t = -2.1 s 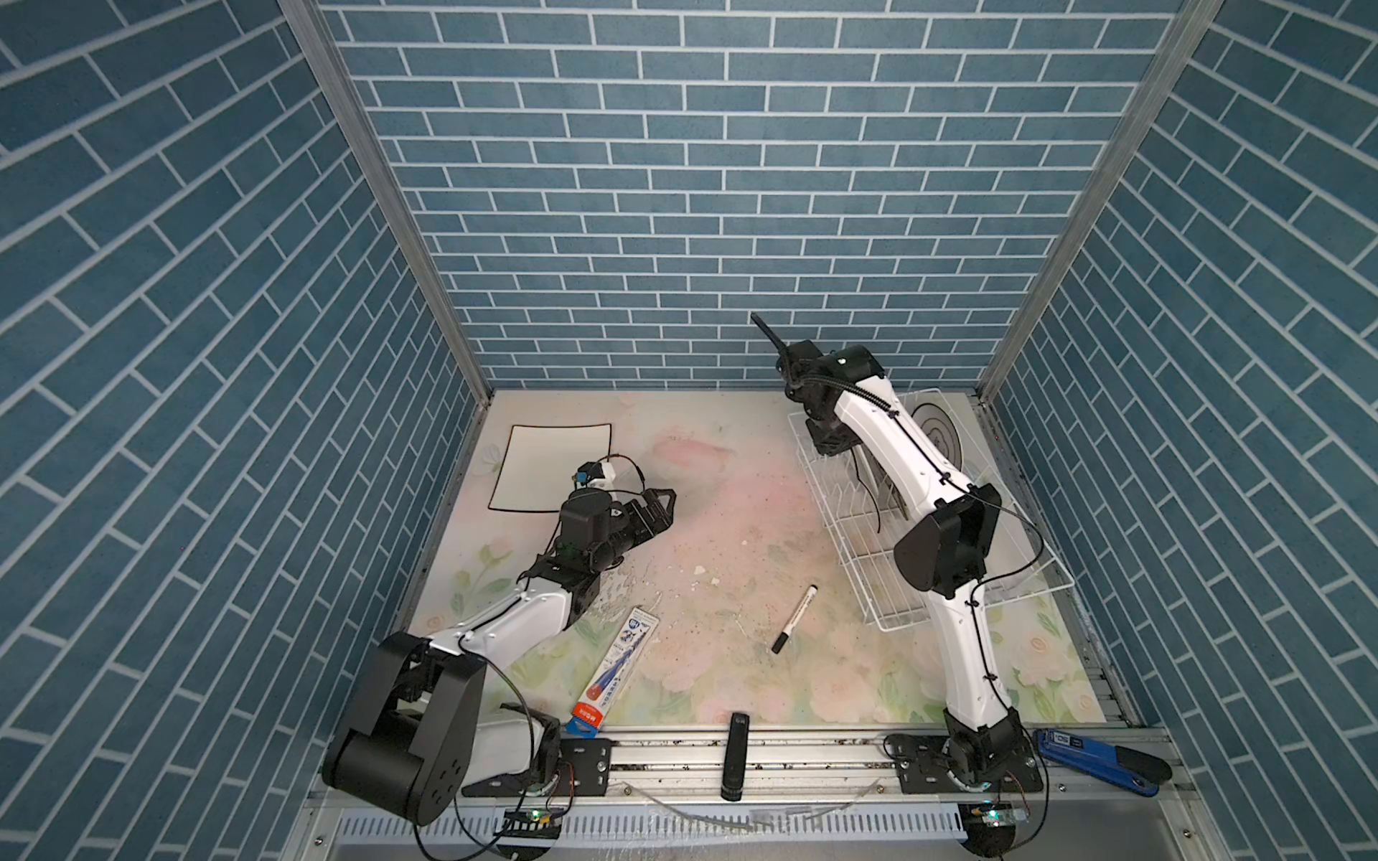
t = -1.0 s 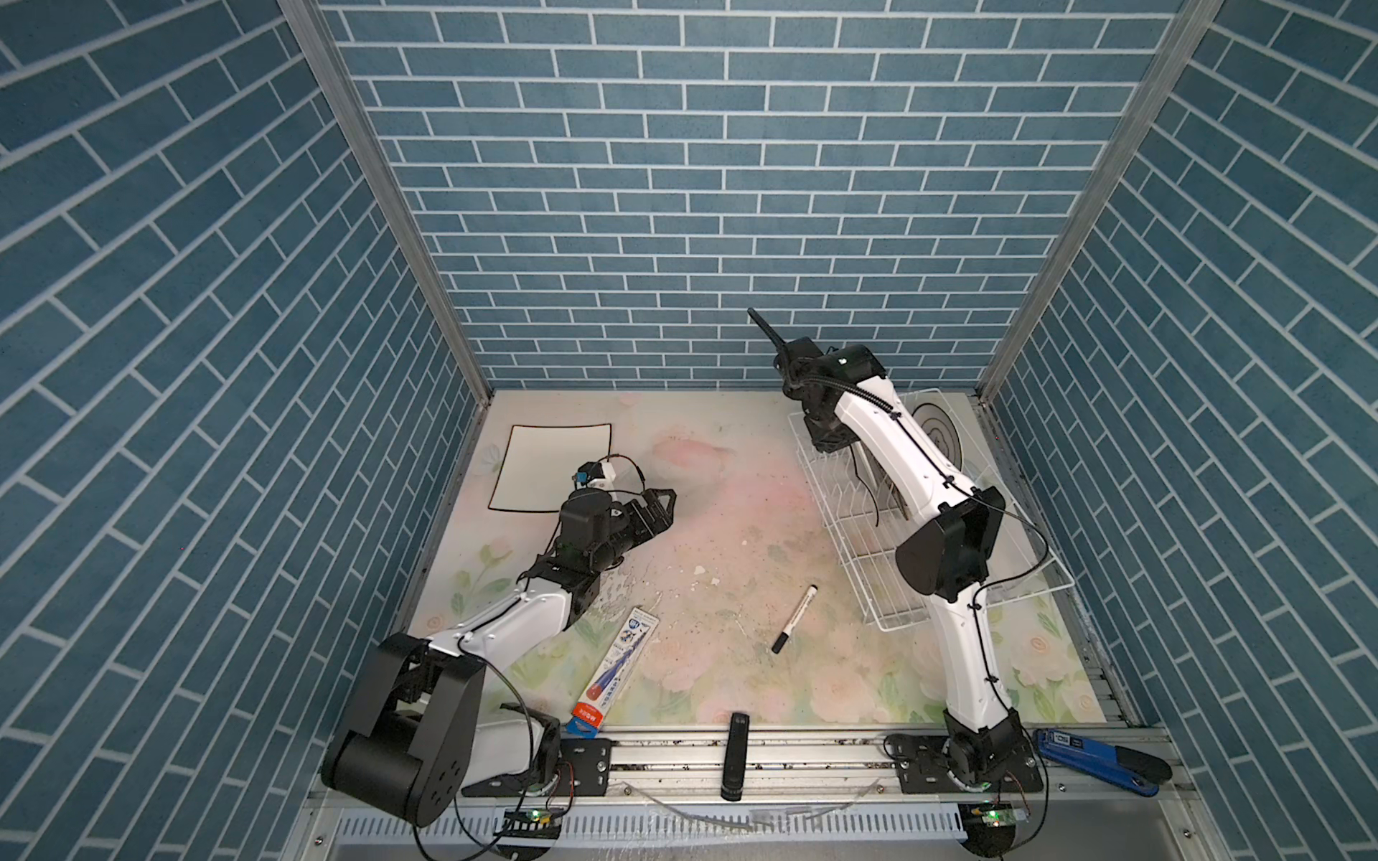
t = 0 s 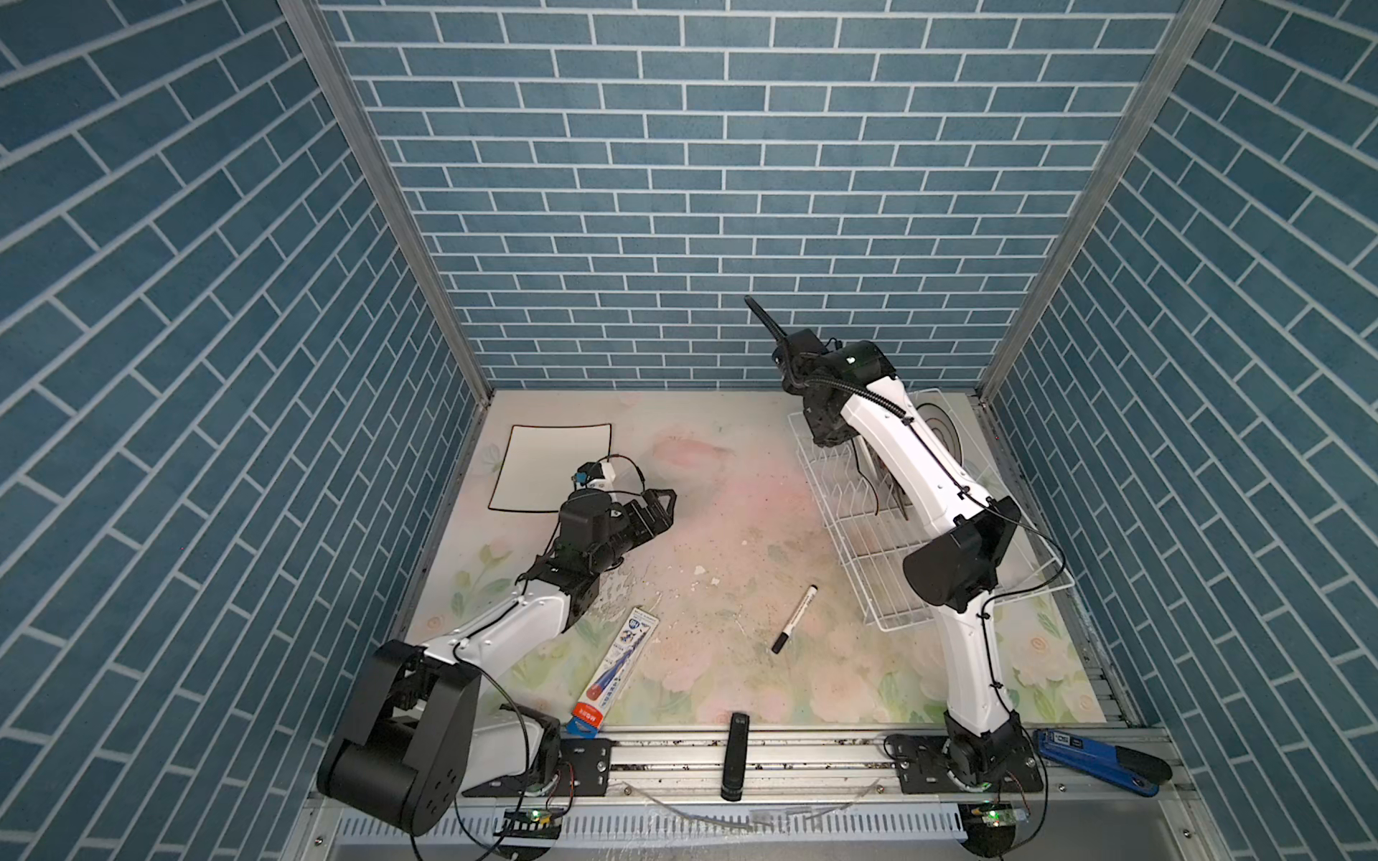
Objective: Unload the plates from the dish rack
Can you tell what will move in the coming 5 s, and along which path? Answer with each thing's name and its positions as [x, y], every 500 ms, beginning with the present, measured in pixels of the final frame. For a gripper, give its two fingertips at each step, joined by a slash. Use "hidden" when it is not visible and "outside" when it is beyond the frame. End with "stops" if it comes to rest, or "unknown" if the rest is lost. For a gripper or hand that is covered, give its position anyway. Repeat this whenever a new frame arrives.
white square plate with black rim: [853, 446] [851, 442] [849, 438] [837, 440] [792, 457] [768, 460] [766, 464] stops
robot's left gripper: [640, 514]/[675, 495] [641, 512]/[677, 493] [643, 513]/[679, 495] [643, 507]/[679, 490] [647, 506]/[683, 493] [680, 504]/[710, 493] [706, 498]/[730, 491] [723, 493]/[738, 487] [731, 486]/[737, 482] stops
robot's right gripper: [849, 425]/[856, 421] [854, 419]/[861, 415] [847, 414]/[855, 410] [841, 415]/[849, 411] [808, 446]/[816, 443] [802, 451]/[808, 451] [799, 458]/[803, 459] [801, 473]/[804, 474] [803, 466]/[806, 467] stops

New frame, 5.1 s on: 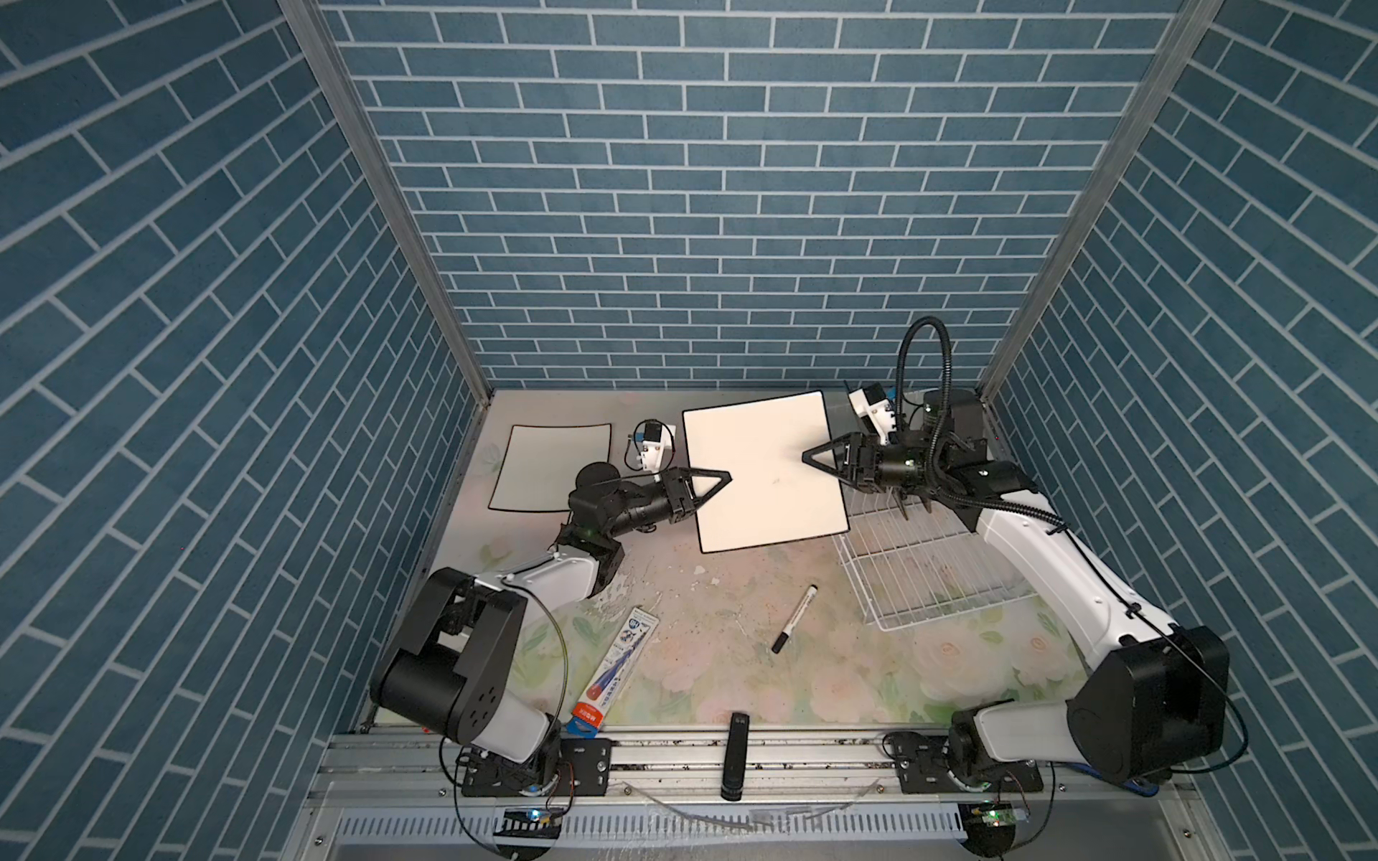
white square plate with black rim: [767, 471] [717, 468] [665, 466] [613, 471] [575, 476] [556, 483] [546, 465] [540, 455] stops
robot's left gripper: [727, 478]/[728, 476] [677, 481]/[678, 477] [633, 487]/[633, 483] [593, 500]/[593, 495] [562, 501]/[563, 496] [547, 510]/[547, 505] [545, 494]/[544, 488] [533, 481]/[532, 476] stops
robot's right gripper: [803, 457]/[815, 466] [803, 454]/[821, 467] [804, 454]/[824, 467] [804, 452]/[824, 465] [804, 451]/[824, 465] [802, 447]/[822, 460] [797, 434]/[818, 448] [793, 423]/[814, 439] stops

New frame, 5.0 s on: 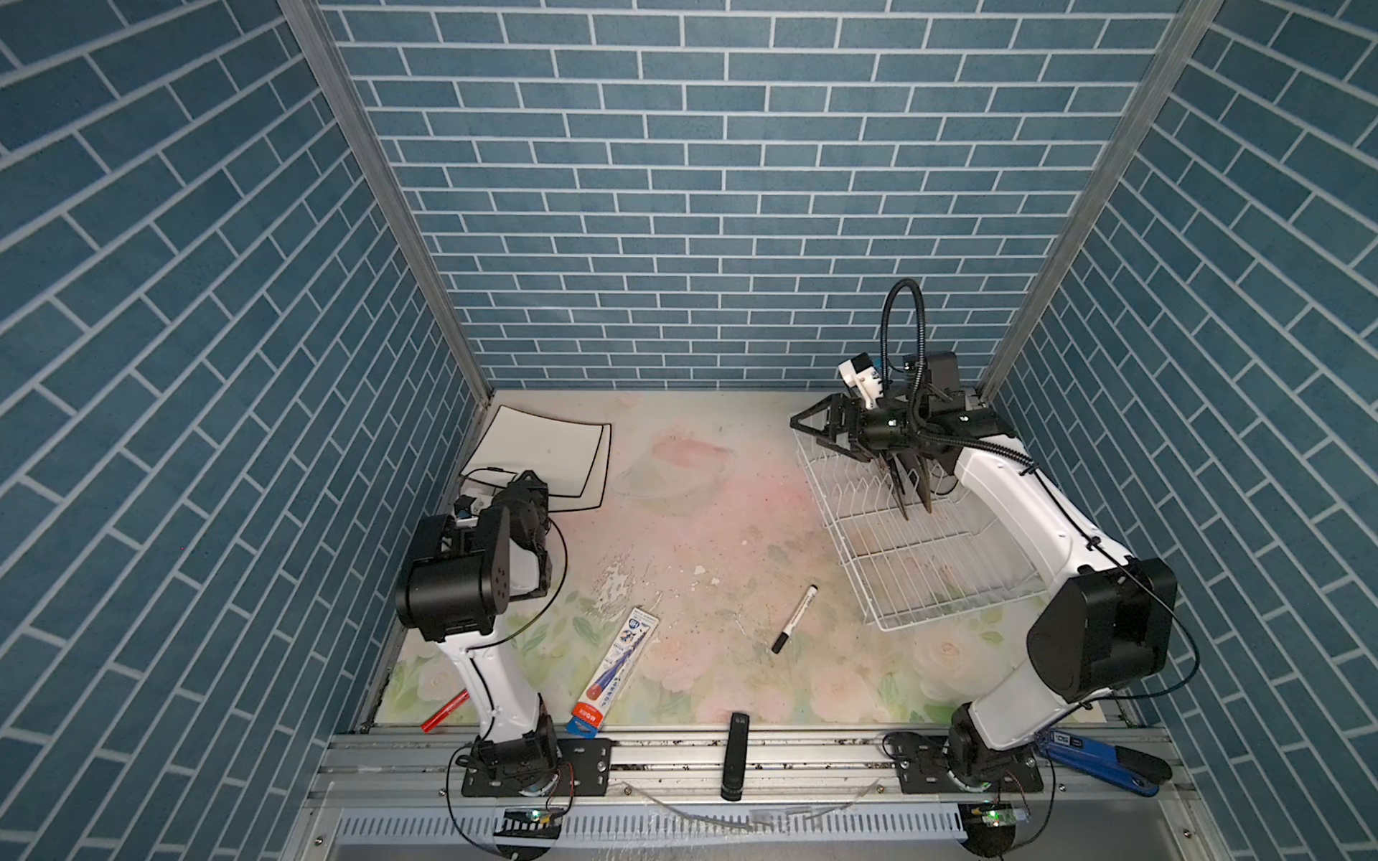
robot's left gripper: [528, 476]/[528, 471] [531, 473]/[531, 468] [533, 473]/[533, 468] [536, 476]/[535, 470] [536, 476]/[536, 471] [535, 476]/[535, 466] [536, 478]/[535, 455] [542, 479]/[542, 450] [548, 487]/[550, 453] stops

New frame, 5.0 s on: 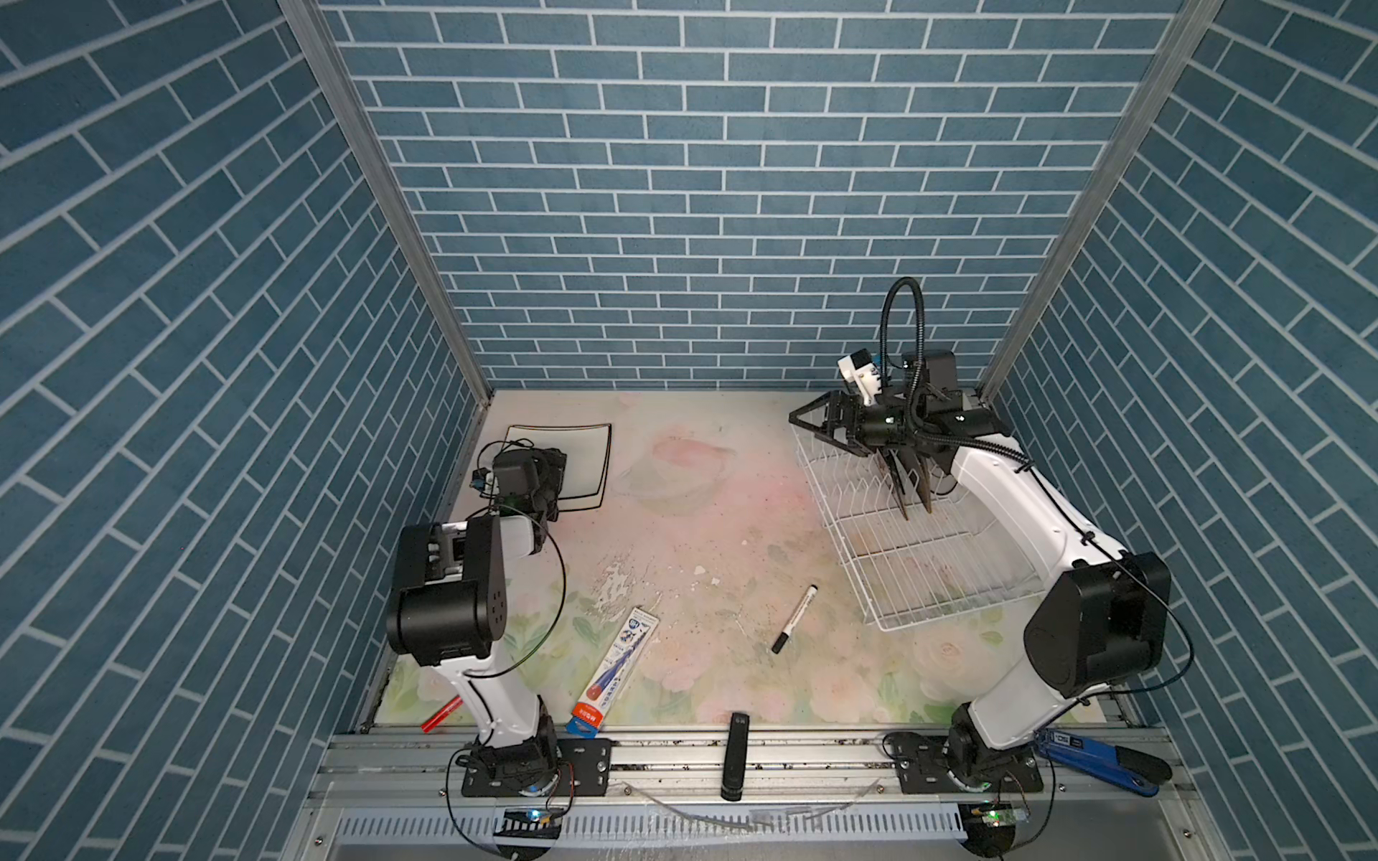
robot's right gripper: [791, 418]/[815, 433] [791, 418]/[815, 433] [791, 417]/[815, 432] [793, 415]/[817, 430] [793, 416]/[817, 430] [795, 418]/[819, 432] [796, 420]/[821, 434] [800, 423]/[825, 437] [805, 425]/[831, 438] [807, 431]/[833, 445] [819, 436]/[851, 449]

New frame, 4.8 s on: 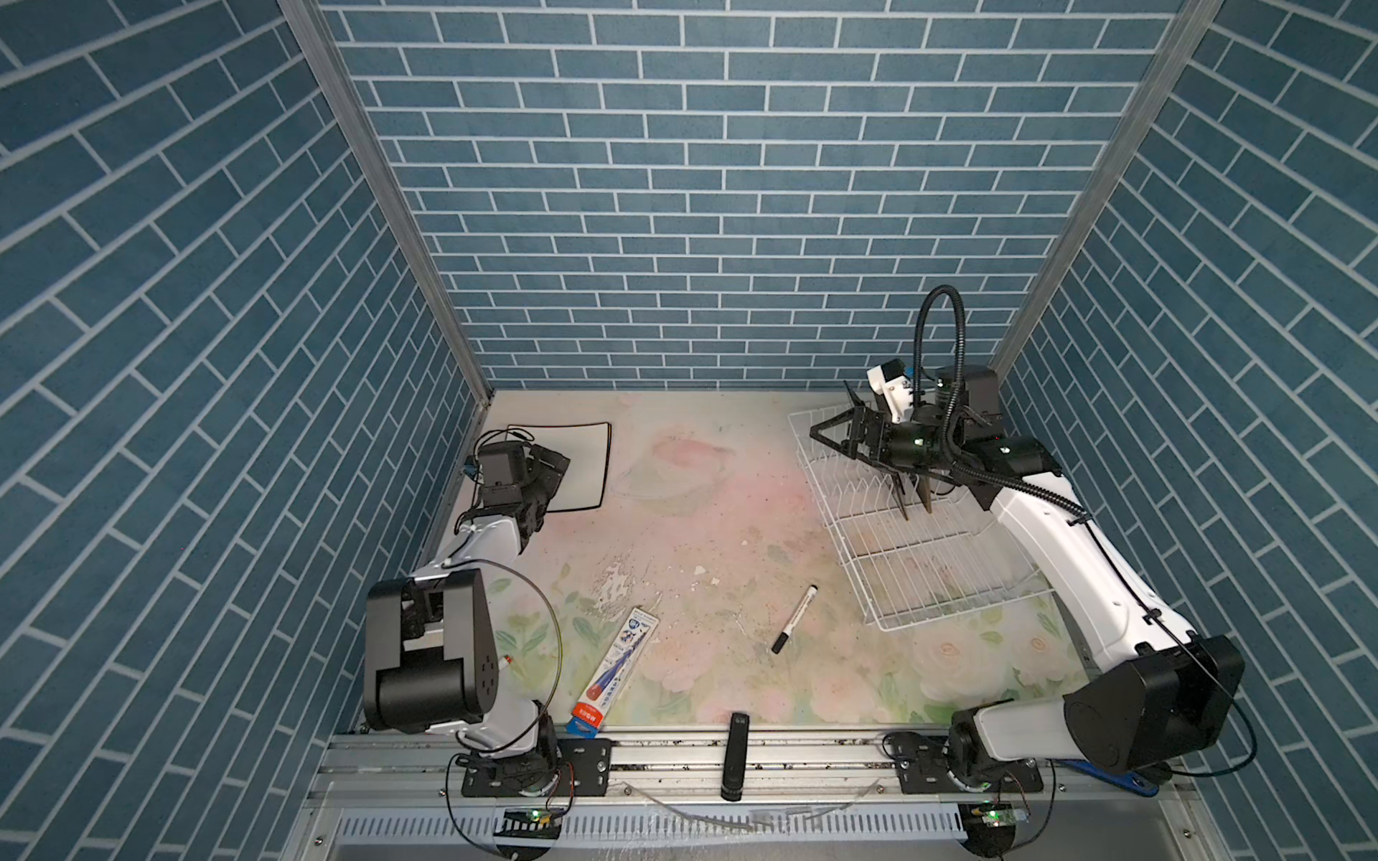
robot's left gripper: [540, 500]/[560, 455] [566, 477]/[599, 442] [615, 480]/[654, 457] [648, 495]/[687, 475] [657, 499]/[694, 480] [679, 507]/[715, 489] [692, 505]/[728, 487] stops
robot's right gripper: [813, 432]/[841, 445] [840, 449]/[880, 459] [890, 473]/[945, 476] [885, 483]/[935, 476] [878, 474]/[922, 464] [872, 467]/[904, 459] [873, 464]/[898, 456] stops

